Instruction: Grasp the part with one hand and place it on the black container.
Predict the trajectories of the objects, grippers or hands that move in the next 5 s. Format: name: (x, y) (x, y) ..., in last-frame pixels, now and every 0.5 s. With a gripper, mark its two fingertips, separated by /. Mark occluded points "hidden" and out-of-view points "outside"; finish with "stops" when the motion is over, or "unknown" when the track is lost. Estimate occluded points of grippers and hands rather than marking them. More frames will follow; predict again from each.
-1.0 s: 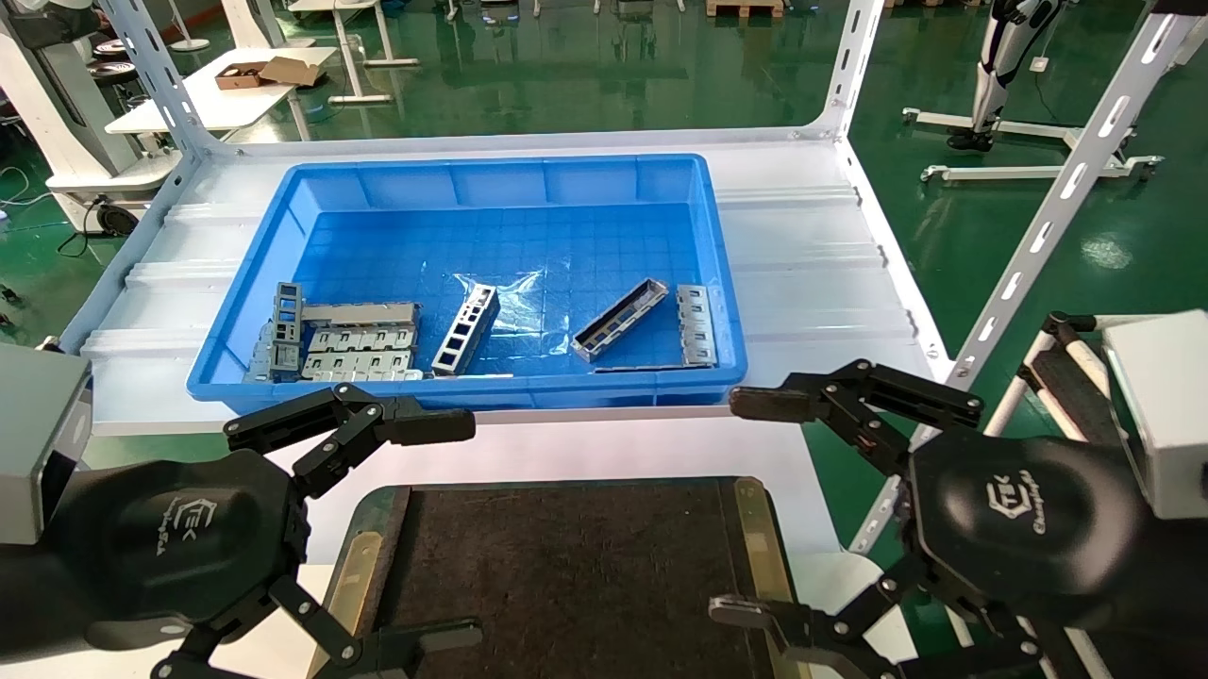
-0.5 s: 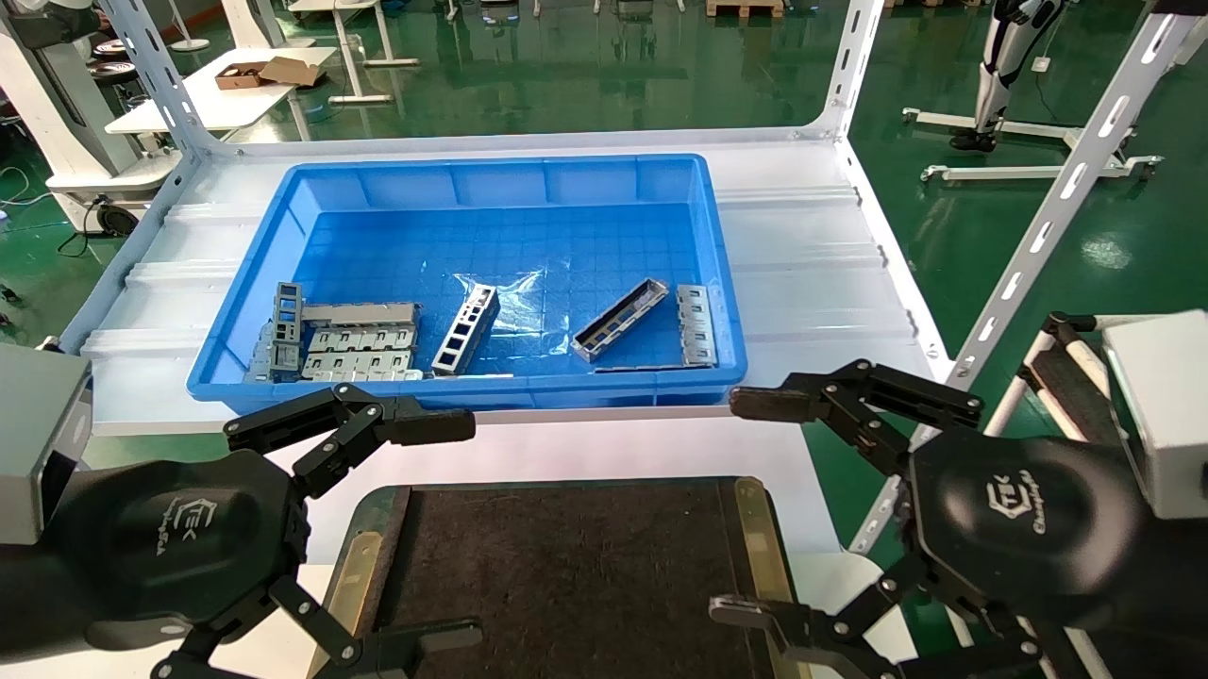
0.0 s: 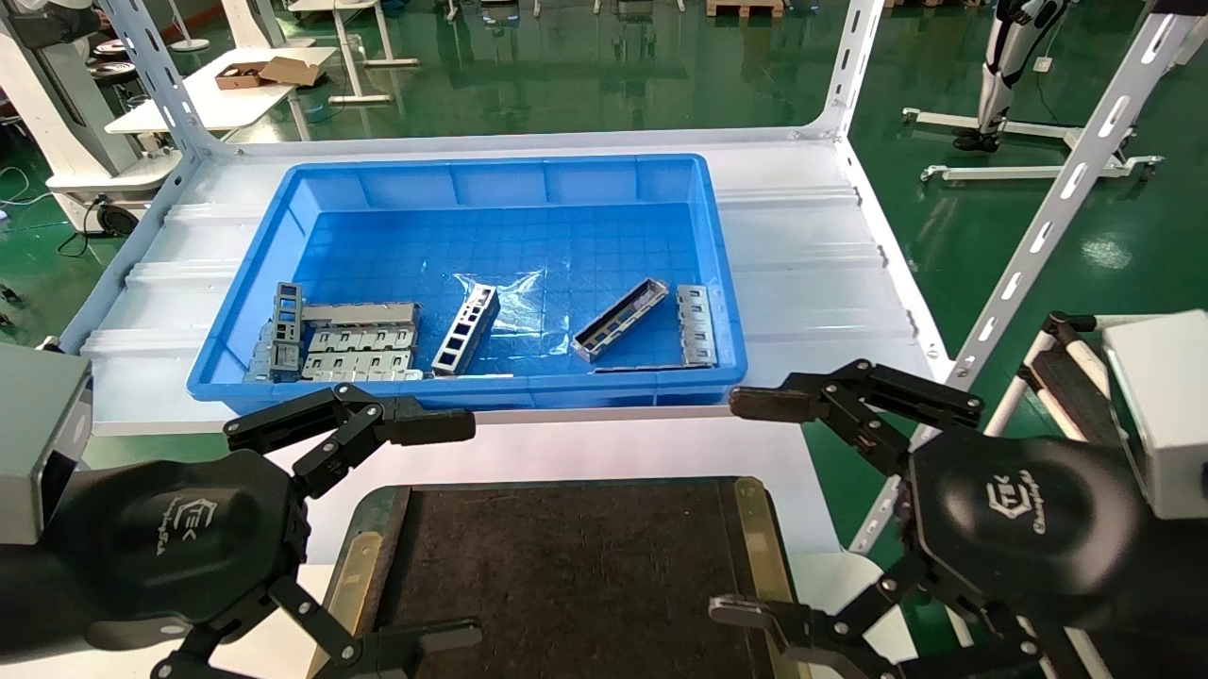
rectangular metal bracket: (621, 319) (621, 319) (621, 319) (621, 319) (621, 319) (621, 319) (621, 319) (621, 319) (621, 319) (623, 321) (636, 281)
robot's left gripper: (403, 609)/(413, 434) (417, 587)/(422, 421) (507, 470)/(486, 353) (583, 342)/(547, 267) (616, 292)/(572, 239) (615, 305)/(571, 254) (617, 329)/(573, 280) (623, 334)/(581, 288) (623, 324)/(593, 292) (618, 315)/(604, 300) (629, 277)/(618, 266)
robot's right gripper: (738, 580)/(748, 421) (738, 580)/(748, 421) (738, 580)/(748, 421) (738, 580)/(748, 421) (738, 580)/(748, 421) (738, 580)/(748, 421) (738, 580)/(748, 421) (732, 570)/(742, 427) (717, 539)/(725, 447) (710, 504)/(713, 475) (710, 493)/(711, 485)

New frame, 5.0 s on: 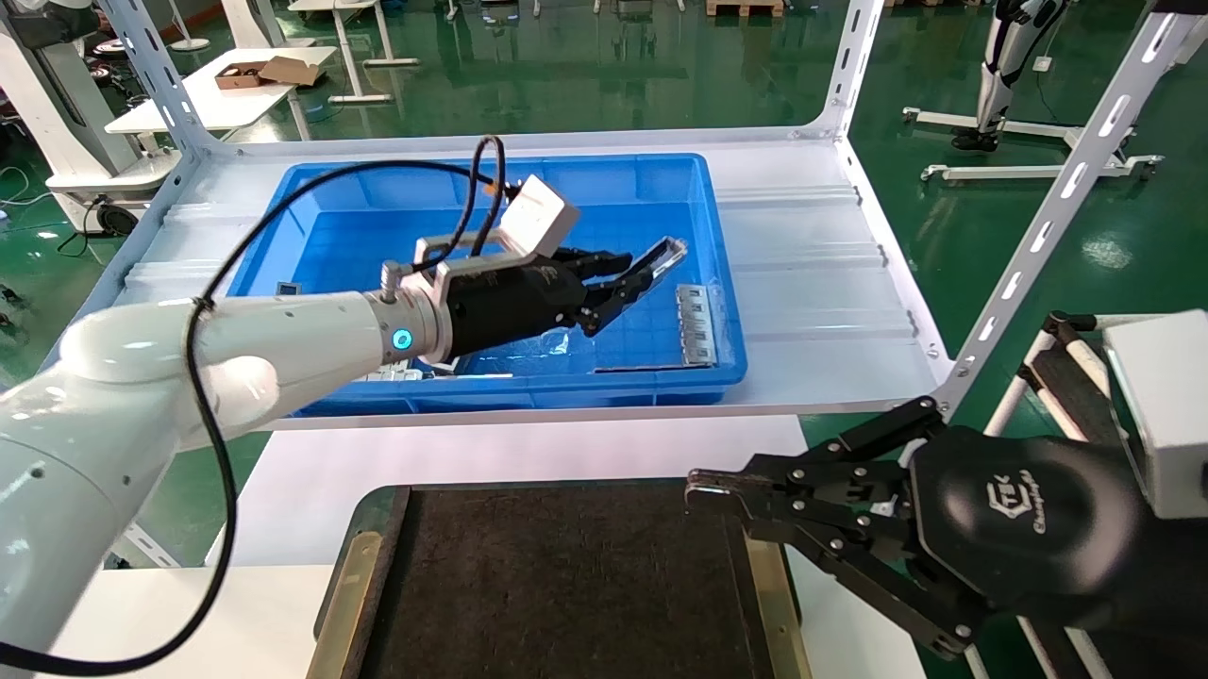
rectangular metal bracket: (636, 281) (658, 315) (645, 407) (624, 476) (603, 544) (597, 534) (600, 538) (599, 546) stops
robot's left gripper: (629, 277)/(618, 266) (643, 290)/(634, 275) (615, 435)/(610, 415) (602, 574)/(594, 558) (593, 564)/(580, 558) (595, 528)/(582, 528) (593, 531)/(580, 533) (592, 540)/(579, 543) (605, 527)/(579, 529) (632, 541)/(586, 524) (625, 599)/(576, 545)
robot's right gripper: (710, 493)/(711, 485) (710, 493)/(711, 485) (710, 493)/(711, 485) (710, 493)/(711, 485) (710, 493)/(711, 485) (710, 493)/(711, 485) (710, 493)/(711, 485) (710, 493)/(711, 485) (711, 507)/(714, 472) (719, 543)/(727, 444) (733, 572)/(743, 426)

